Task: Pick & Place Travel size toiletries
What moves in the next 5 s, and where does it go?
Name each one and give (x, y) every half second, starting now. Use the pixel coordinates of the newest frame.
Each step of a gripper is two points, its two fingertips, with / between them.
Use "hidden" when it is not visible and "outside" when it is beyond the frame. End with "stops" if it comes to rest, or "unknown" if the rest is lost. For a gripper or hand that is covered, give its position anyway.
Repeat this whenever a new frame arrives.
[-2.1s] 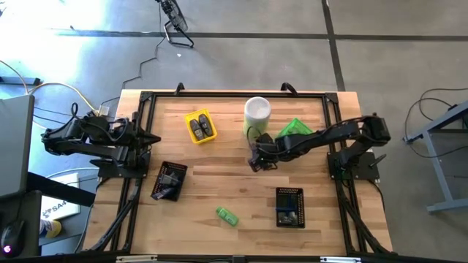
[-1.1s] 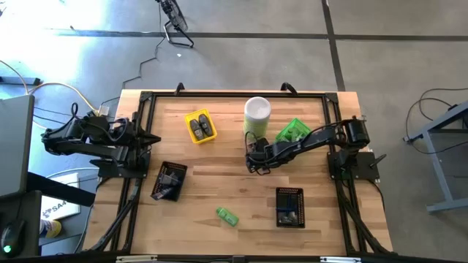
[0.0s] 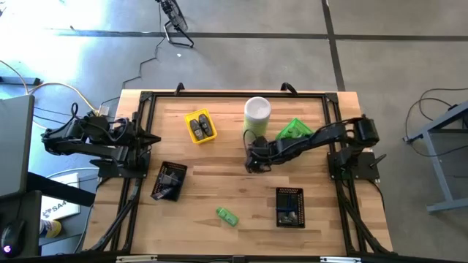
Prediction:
dark blue toiletry tube: (257, 160) (257, 160) (257, 160) (256, 160) (255, 161) (251, 160) (235, 153) (228, 145) (235, 132) (240, 128) (242, 129)
robot's left gripper: (162, 139)/(162, 139) (162, 139)/(162, 139) (162, 139)/(162, 139) (162, 139)/(162, 139) (162, 139)/(162, 140) (162, 139)/(162, 139) (162, 138)/(162, 138) (164, 132)/(164, 133) (183, 136)/(183, 136) (196, 131)/(196, 131) (211, 129)/(211, 130)
robot's right gripper: (252, 161)/(264, 156) (253, 156)/(263, 151) (252, 160)/(262, 155) (252, 161)/(261, 157) (255, 161)/(260, 158) (253, 164)/(257, 162) (232, 156)/(234, 153) (221, 143)/(222, 139) (227, 132)/(228, 127) (242, 129)/(242, 122) (242, 131)/(242, 124)

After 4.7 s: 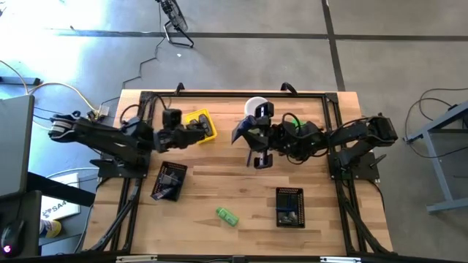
dark blue toiletry tube: (242, 129) (242, 128) (241, 125) (240, 125) (235, 123) (231, 122) (231, 121) (232, 121) (232, 121) (231, 124) (223, 121)
robot's left gripper: (206, 132)/(206, 132) (214, 131)/(213, 131) (225, 127)/(217, 123) (232, 126)/(223, 121) (232, 126)/(223, 121) (232, 128)/(223, 122) (229, 127)/(225, 124) (228, 126)/(226, 125) (226, 125)/(225, 124) (225, 123)/(223, 123) (221, 121)/(220, 121)
robot's right gripper: (242, 131)/(242, 123) (241, 129)/(241, 122) (241, 126)/(241, 119) (237, 126)/(237, 119) (232, 125)/(232, 118) (227, 123)/(228, 116) (228, 123)/(228, 116) (229, 122)/(230, 115) (228, 123)/(229, 115) (224, 130)/(226, 114) (224, 131)/(223, 115)

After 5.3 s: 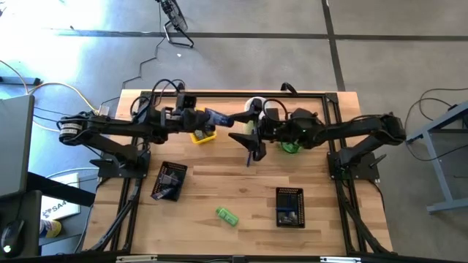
dark blue toiletry tube: (219, 118) (216, 120) (216, 128) (203, 128) (189, 141) (175, 156) (165, 162) (163, 162) (166, 161) (165, 171) (166, 177)
robot's left gripper: (213, 117)/(213, 117) (209, 116)/(209, 116) (209, 123)/(209, 123) (196, 124)/(196, 124) (185, 137)/(185, 137) (170, 151)/(170, 151) (157, 160)/(157, 160) (158, 155)/(158, 155) (167, 158)/(167, 158) (167, 170)/(167, 170) (164, 178)/(164, 178)
robot's right gripper: (229, 134)/(228, 118) (239, 140)/(238, 127) (238, 141)/(238, 128) (238, 133)/(238, 121) (238, 124)/(239, 112) (238, 118)/(240, 107) stops

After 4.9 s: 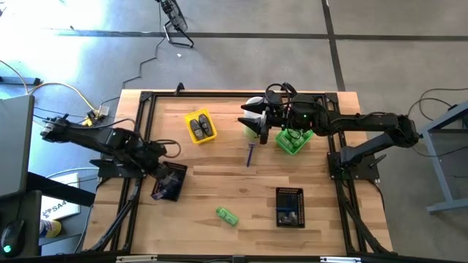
robot's left gripper: (164, 177)/(164, 177) (165, 178)/(165, 178) (163, 177)/(166, 179) (166, 178)/(168, 181) (178, 174)/(176, 177) (185, 144)/(185, 148) (185, 138)/(185, 142) stops
robot's right gripper: (238, 118)/(241, 108) (238, 118)/(241, 108) (238, 118)/(241, 108) (238, 118)/(241, 108) (238, 119)/(241, 108) (238, 123)/(240, 112) (241, 135)/(243, 129) (250, 138)/(250, 138) (247, 147)/(247, 147) (243, 157)/(243, 157) (253, 166)/(253, 166)

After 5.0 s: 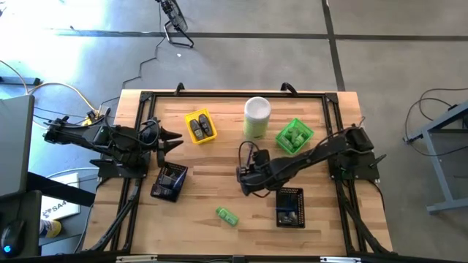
blue disposable razor: (250, 155) (250, 155) hidden hidden hidden hidden hidden hidden hidden hidden (287, 194)
robot's right gripper: (253, 166)/(253, 166) (252, 170)/(252, 170) (247, 166)/(248, 166) (241, 164)/(253, 162) (242, 158)/(252, 158) (243, 160)/(252, 160) (247, 161)/(251, 161) (247, 163)/(249, 163) (244, 164)/(245, 164) (251, 175)/(252, 175) (286, 196)/(287, 195)

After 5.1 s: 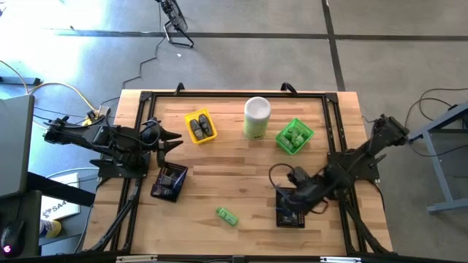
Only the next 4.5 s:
blue disposable razor: (287, 194) (292, 200) (291, 205) (287, 213) stops
robot's right gripper: (291, 199)/(293, 199) (300, 208)/(301, 207) (301, 215)/(303, 214) (300, 215)/(304, 213) (294, 207)/(298, 205) (275, 183)/(276, 182) (255, 169)/(256, 167) (251, 163)/(252, 161) (250, 175)/(250, 174) (241, 174)/(241, 174)

